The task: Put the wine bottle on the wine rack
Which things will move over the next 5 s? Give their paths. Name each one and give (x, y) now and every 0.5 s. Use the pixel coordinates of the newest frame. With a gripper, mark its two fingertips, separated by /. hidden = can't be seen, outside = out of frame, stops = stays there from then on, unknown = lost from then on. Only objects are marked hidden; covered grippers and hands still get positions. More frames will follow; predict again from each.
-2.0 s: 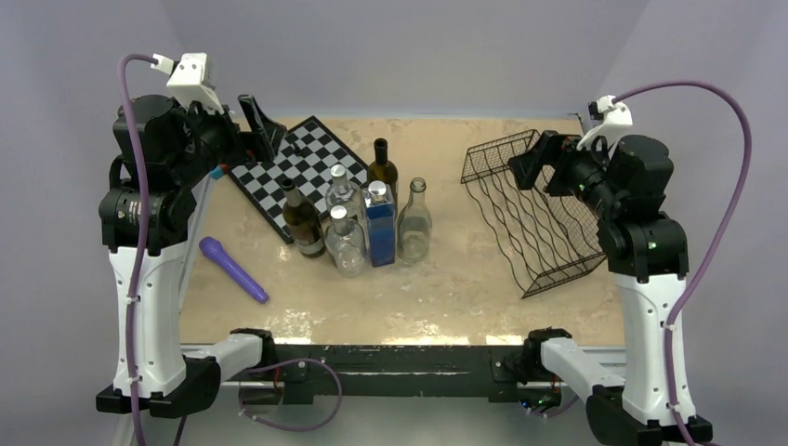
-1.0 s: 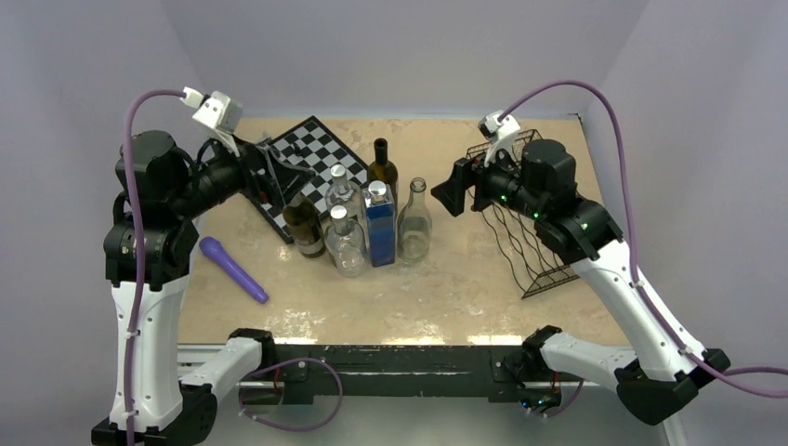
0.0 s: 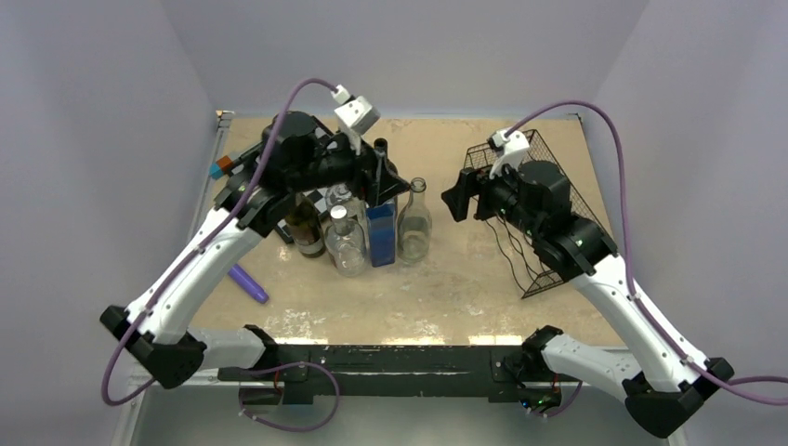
clear glass wine bottle: (415, 225) (415, 225) (415, 225) (416, 224) (419, 219) (417, 211) (401, 212) (399, 206) (411, 194) (426, 186) (424, 199)
robot's left gripper: (388, 162)/(409, 184) (410, 176)/(430, 194) (415, 183)/(428, 196) (422, 187)/(432, 197) (425, 179)/(434, 190) (421, 180)/(430, 192) (403, 184)/(412, 196) (399, 178)/(409, 191) (376, 166)/(392, 191) (341, 136)/(373, 174) (349, 176)/(375, 212)
robot's right gripper: (444, 193)/(475, 183) (477, 198)/(514, 195) (487, 204)/(524, 204) (479, 212)/(519, 208) (443, 236)/(471, 212) (410, 240)/(435, 209) (383, 248)/(408, 216) (384, 236)/(407, 210) (400, 211)/(430, 180) (425, 187)/(454, 157) (423, 190)/(442, 163)

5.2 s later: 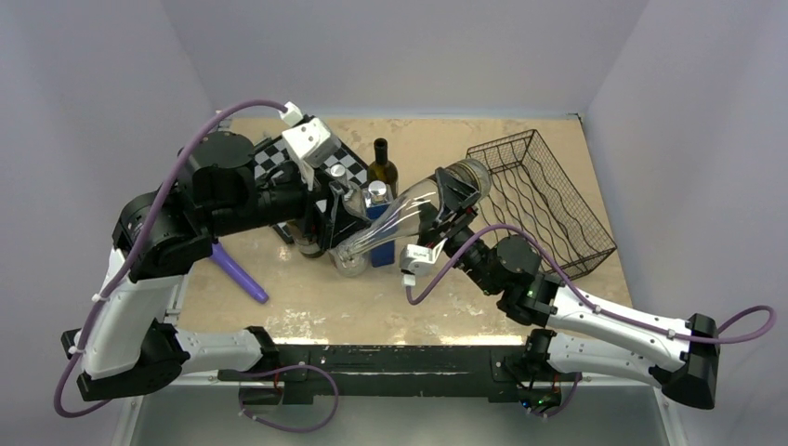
clear glass wine bottle: (421, 206) (419, 210) (421, 209) (419, 212) (422, 215) (430, 222) (431, 224) (430, 226) (425, 227) (408, 218) (404, 216)
blue square bottle: (380, 227) (380, 227) (380, 227) (380, 227) (380, 227) (380, 227) (380, 227) (380, 227) (380, 226) (373, 216) (369, 212)
robot's left gripper: (349, 191)/(371, 221) (366, 226)/(382, 248) (369, 239)/(381, 257) (368, 241)/(379, 256) (366, 242)/(377, 256) (369, 232)/(382, 254) (373, 236)/(382, 253) (373, 237)/(382, 254) (366, 237)/(376, 254) (344, 222)/(357, 237) (353, 230)/(364, 245)
robot's right gripper: (420, 196)/(435, 170) (418, 202)/(428, 178) (415, 204)/(425, 179) (416, 208)/(423, 180) (418, 215)/(424, 186) (426, 228)/(433, 195) (426, 229)/(433, 196) (426, 232)/(433, 198) (420, 237)/(429, 202) (435, 246)/(450, 203) (440, 245)/(458, 202)

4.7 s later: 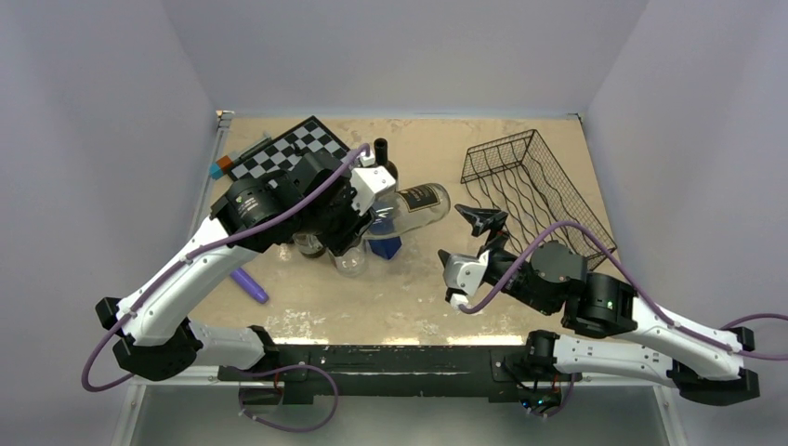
clear glass wine bottle: (400, 213) (408, 219) (411, 221) (421, 242) (449, 258) (477, 274) (490, 275) (506, 270) (520, 270) stops
black wire wine rack: (537, 209) (537, 209) (537, 209) (537, 209) (537, 209) (537, 209) (539, 207) (544, 201) stops
robot's left gripper: (347, 225)/(359, 241) (354, 230)/(365, 246) (356, 230)/(366, 246) (371, 255)/(381, 269) (416, 277)/(425, 291) (439, 281)/(447, 294) (450, 278)/(457, 292) (466, 276)/(474, 289) (475, 280)/(483, 293) (478, 287)/(486, 300) (482, 286)/(491, 299)
robot's right gripper: (439, 249)/(454, 206) (439, 241)/(459, 199) (445, 228)/(475, 186) (480, 201)/(517, 190) (508, 234)/(541, 236) (526, 254)/(557, 257) (514, 260)/(545, 263) (509, 268)/(537, 274) (530, 259)/(547, 268) (561, 263)/(577, 279) (581, 250)/(596, 269)

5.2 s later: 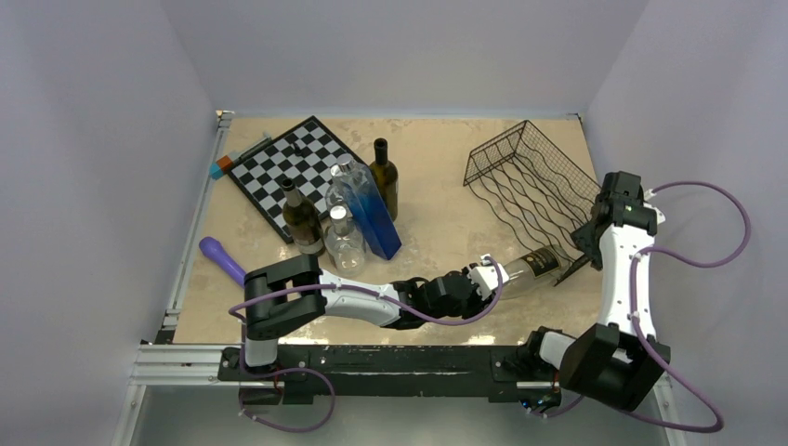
clear glass wine bottle: (523, 271) (522, 271) (527, 269) (541, 263) (553, 257) stops
black wire wine rack: (548, 197) (548, 197) (541, 205) (537, 207) stops
robot's left gripper: (482, 286)/(491, 299) (482, 286)/(491, 299) (482, 283)/(491, 296) (498, 284)/(507, 296) (519, 275)/(528, 287) (522, 274)/(531, 286) (534, 262)/(551, 287) (511, 257)/(532, 291) (482, 225)/(507, 261) (411, 160)/(446, 189) (336, 144)/(379, 165)
robot's right gripper: (582, 249)/(595, 264) (579, 261)/(579, 262) (567, 271)/(567, 272) (557, 272)/(557, 272) (557, 272)/(557, 272) (558, 271)/(558, 271) (557, 271)/(558, 271) (544, 263)/(565, 289) (568, 243)/(597, 277) (498, 213)/(531, 215) (413, 220)/(438, 195)

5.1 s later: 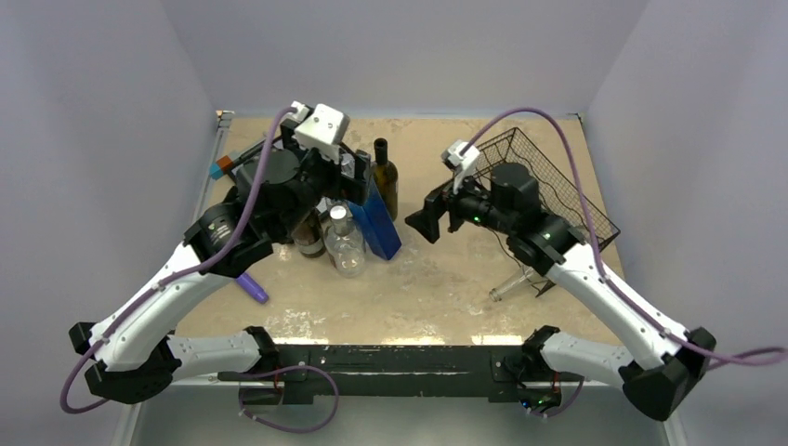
blue square bottle: (372, 212) (371, 213) (371, 213) (371, 214) (372, 216) (377, 219) (389, 226) (398, 232) (407, 237) stops
robot's left gripper: (329, 143)/(374, 163) (298, 145)/(346, 162) (297, 149)/(344, 165) (278, 146)/(328, 159) (266, 143)/(318, 154) (270, 144)/(321, 156) (277, 144)/(327, 157) (313, 151)/(358, 167) (326, 152)/(370, 170) (386, 196)/(413, 224) (398, 216)/(424, 241)
robot's right gripper: (406, 220)/(431, 193) (362, 195)/(386, 168) (355, 196)/(379, 167) (350, 207)/(373, 180) (344, 203)/(367, 177) (346, 199)/(362, 181) (373, 217)/(390, 199) (389, 225)/(411, 206) (392, 240)/(419, 214) (405, 256)/(431, 233) (417, 268)/(444, 249)

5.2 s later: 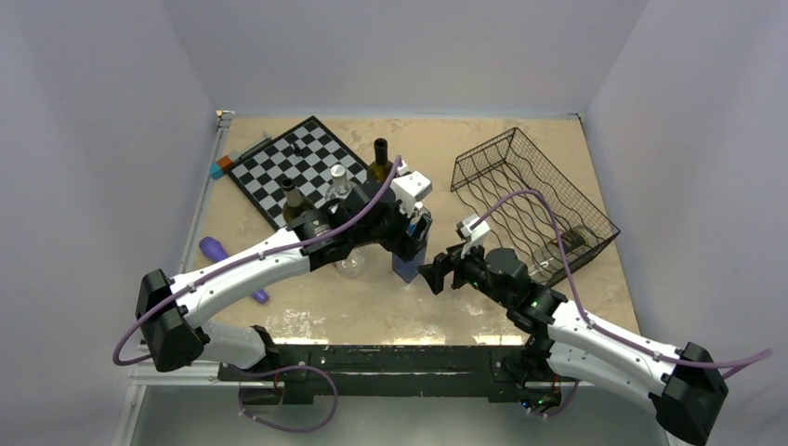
blue square bottle: (410, 239) (408, 229) (407, 203) (404, 196) (398, 184) (386, 170) (379, 152) (393, 141) (408, 130) (412, 157) (415, 187)
robot's left gripper: (399, 221)/(424, 243) (391, 219)/(412, 235) (389, 176)/(414, 193) (385, 175)/(409, 194) (377, 169)/(402, 188) (368, 160)/(394, 179) (348, 143)/(384, 179) (312, 132)/(348, 179) (286, 88)/(331, 134) (368, 122)/(401, 169) (376, 175)/(397, 220)
robot's right gripper: (419, 268)/(446, 250) (419, 268)/(447, 250) (416, 233)/(444, 205) (402, 225)/(428, 188) (390, 228)/(414, 194) (387, 216)/(403, 190) (396, 182)/(418, 154) (430, 141)/(455, 118) (444, 132)/(465, 113) (445, 159)/(460, 140) (440, 182)/(448, 163)

